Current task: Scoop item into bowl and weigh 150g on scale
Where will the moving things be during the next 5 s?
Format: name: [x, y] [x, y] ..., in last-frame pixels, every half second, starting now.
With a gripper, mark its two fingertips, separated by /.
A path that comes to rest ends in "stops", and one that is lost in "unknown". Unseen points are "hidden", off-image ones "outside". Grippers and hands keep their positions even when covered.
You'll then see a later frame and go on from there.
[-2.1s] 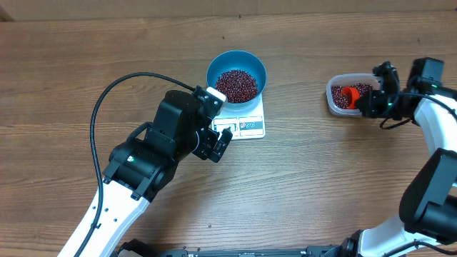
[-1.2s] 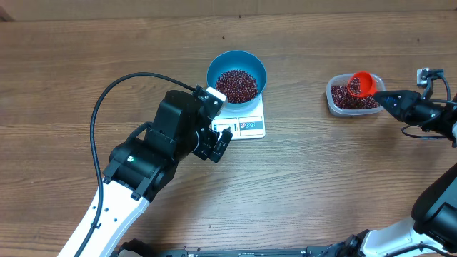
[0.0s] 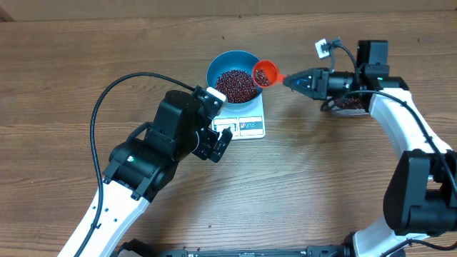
red scoop with blue handle: [271, 75] [256, 66] [253, 63] [245, 66] [245, 66] [245, 67] [245, 67] [245, 68] stops
robot's right gripper: [284, 82]/[284, 82] [267, 72]/[267, 72] [263, 70]/[263, 70] [255, 74]/[255, 74] [255, 74]/[255, 74] [256, 76]/[256, 76] stops

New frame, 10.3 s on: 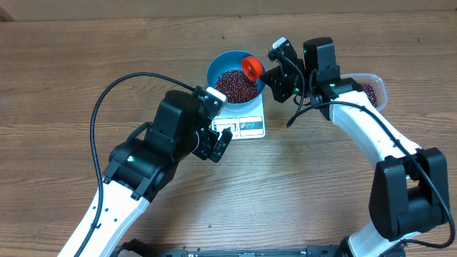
red scoop with blue handle: [255, 69] [255, 69] [287, 68] [357, 70] [376, 85] [377, 82] [366, 91] [354, 99] [355, 105] stops
robot's right gripper: [263, 77]/[263, 77] [261, 77]/[261, 77] [282, 72]/[282, 72] [369, 82]/[369, 82] [373, 93]/[373, 93] [377, 92]/[377, 92] [356, 95]/[356, 95] [354, 102]/[354, 102] [350, 103]/[360, 116] [342, 103]/[367, 122] [352, 103]/[388, 109]

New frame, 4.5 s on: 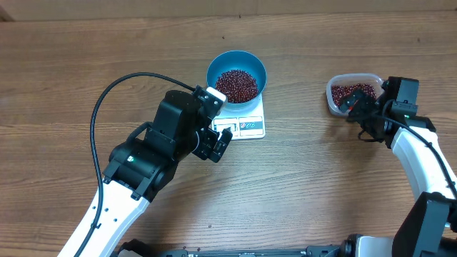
robot's right gripper: [342, 103]/[367, 122] [352, 103]/[388, 109] [355, 102]/[393, 108] stops

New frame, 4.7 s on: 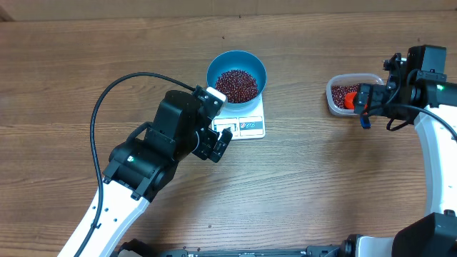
robot's left gripper: [193, 110]/[227, 131] [193, 110]/[227, 131] [180, 130]/[215, 152] [154, 140]/[194, 154] [143, 145]/[183, 155] [132, 143]/[173, 150] [126, 146]/[165, 148] [123, 150]/[162, 151] stops

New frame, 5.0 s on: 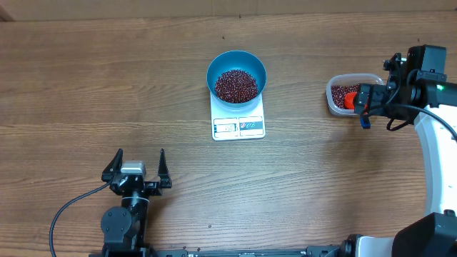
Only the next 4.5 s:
robot's right gripper: [355, 102]/[393, 107] [361, 78]/[401, 81] [347, 100]/[383, 103] [329, 132]/[363, 130] [328, 142]/[361, 141] [328, 145]/[361, 143] [321, 148]/[357, 140] stops

